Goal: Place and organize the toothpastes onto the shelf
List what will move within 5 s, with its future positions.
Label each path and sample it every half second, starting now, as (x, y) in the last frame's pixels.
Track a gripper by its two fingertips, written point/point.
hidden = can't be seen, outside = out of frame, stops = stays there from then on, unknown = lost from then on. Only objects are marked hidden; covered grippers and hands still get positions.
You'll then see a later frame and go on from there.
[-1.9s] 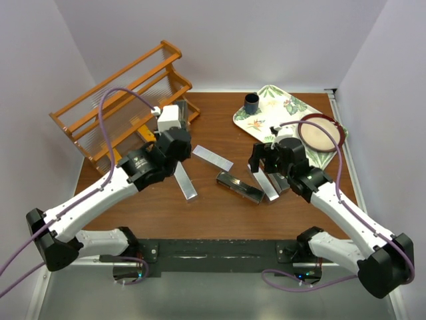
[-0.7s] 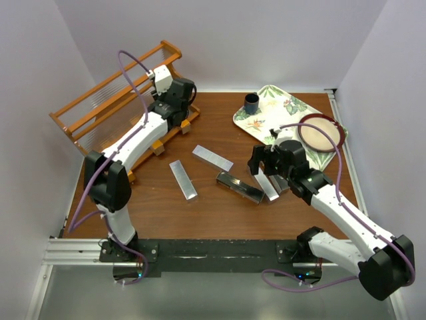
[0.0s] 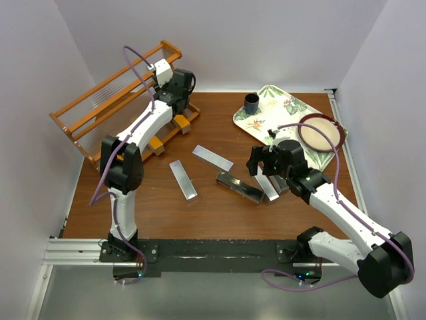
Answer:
black toothpaste box: (240, 187) (240, 187) (240, 187) (240, 187) (240, 187) (240, 187) (239, 187) (237, 189) (235, 189) hidden (228, 169)
robot's left gripper: (165, 99)/(173, 94) (166, 97)/(174, 92) (164, 99)/(178, 90) (155, 97)/(175, 84) (134, 116)/(158, 110) (140, 147)/(165, 152) (144, 148)/(168, 155) (148, 149)/(171, 157) (175, 158)/(194, 167) (211, 171)/(233, 183) (223, 177)/(245, 188)
robot's right gripper: (247, 164)/(268, 160) (247, 164)/(268, 160) (247, 164)/(269, 160) (244, 167)/(264, 162) (228, 178)/(247, 168) (221, 191)/(235, 175) (222, 191)/(232, 176) (226, 189)/(232, 182) (223, 172)/(231, 168) (226, 161)/(235, 160) (222, 161)/(231, 161)

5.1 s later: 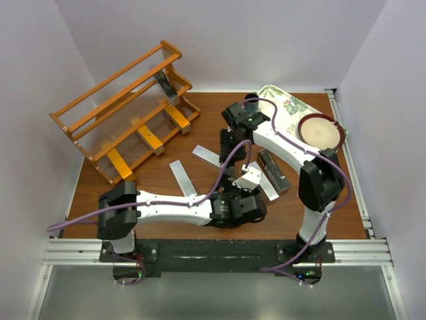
black toothpaste box: (228, 169) (227, 170) (225, 171) (220, 172) (212, 167) (194, 155) (165, 137) (143, 116) (139, 113) (136, 111) (136, 109)
robot's left gripper: (220, 180)/(241, 190) (222, 184)/(238, 192) (222, 184)/(232, 188) (217, 185)/(226, 188) (211, 182)/(221, 185) (193, 169)/(205, 171) (164, 153)/(176, 152) (140, 125)/(152, 122) (136, 119)/(147, 116) stops
robot's right gripper: (221, 161)/(231, 161) (220, 159)/(229, 160) (220, 158)/(229, 159) (214, 158)/(232, 161) (219, 140)/(240, 145) (237, 129)/(261, 132) (249, 137)/(273, 139) (255, 143)/(279, 144) stops

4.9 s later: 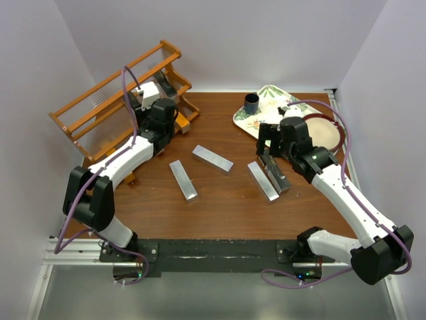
black toothpaste box: (274, 171) (274, 171) (274, 171) (274, 171) (274, 171) (274, 171) (273, 171) (272, 170) (268, 168) (261, 167) (256, 166)
robot's left gripper: (137, 117)/(147, 113) (135, 117)/(145, 113) (134, 121)/(152, 114) (129, 112)/(153, 103) (131, 139)/(157, 143) (134, 148)/(160, 154) (142, 148)/(166, 156) (161, 153)/(181, 163) (211, 159)/(231, 176) (244, 164)/(265, 182) (250, 170)/(269, 186)
robot's right gripper: (258, 144)/(282, 144) (258, 143)/(282, 143) (257, 144)/(281, 144) (254, 151)/(278, 150) (255, 151)/(277, 146) (259, 159)/(275, 155) (263, 159)/(272, 157) (267, 153)/(276, 153) (266, 149)/(276, 151) (259, 150)/(268, 154) (254, 151)/(263, 155)

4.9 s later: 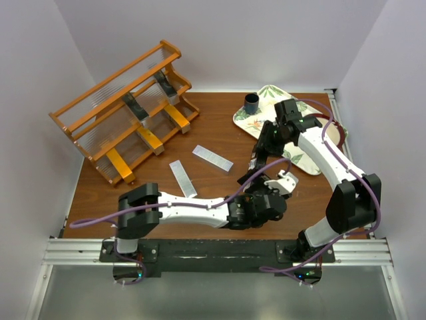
black toothpaste box: (256, 166) (254, 167) (253, 168) (251, 170) (225, 171) (188, 169) (146, 165) (122, 157) (110, 141) (102, 135) (99, 137)
robot's left gripper: (251, 169)/(270, 185) (248, 174)/(261, 184) (249, 175)/(257, 182) (247, 176)/(254, 183) (229, 171)/(238, 177) (192, 164)/(203, 168) (147, 162)/(160, 163) (128, 157)/(141, 156) (110, 147)/(122, 144) (98, 139)/(110, 135) (96, 140)/(107, 137)
robot's right gripper: (255, 151)/(263, 155) (253, 150)/(261, 154) (252, 149)/(260, 153) (244, 145)/(262, 155) (252, 134)/(271, 144) (259, 129)/(280, 138) (259, 132)/(280, 140) (260, 134)/(281, 142) (259, 137)/(280, 145) (259, 140)/(280, 146) (257, 141)/(277, 146)

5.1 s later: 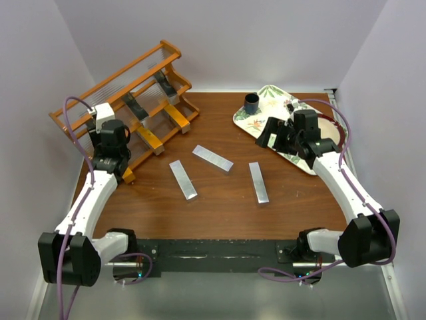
silver toothpaste box: (183, 180) (183, 180) (183, 180) (183, 180) hidden (183, 180) (183, 180) (185, 180) (193, 174) (183, 125) (162, 75)
robot's left gripper: (97, 141)/(108, 137) (96, 143)/(112, 138) (92, 143)/(117, 134) (119, 137)/(144, 132) (169, 169)/(193, 168) (175, 196)/(196, 190) (181, 195)/(197, 190) (182, 194)/(192, 191) (191, 193)/(202, 191) (193, 156)/(206, 156) (159, 97)/(173, 94)

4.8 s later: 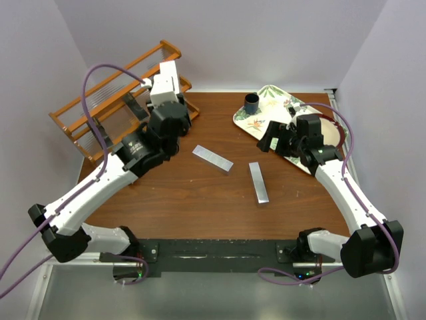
silver toothpaste box: (172, 84) (146, 61) (145, 57) (143, 53) (142, 51) (148, 56) (151, 58) stops
robot's left gripper: (169, 110)/(182, 108) (148, 82)/(161, 77) (149, 74)/(160, 69) (148, 72)/(158, 66) (147, 69)/(158, 63) (147, 70)/(159, 63) (148, 69)/(160, 62) (148, 68)/(165, 58) (150, 66)/(168, 56) (145, 68)/(167, 57) (128, 101)/(154, 93)

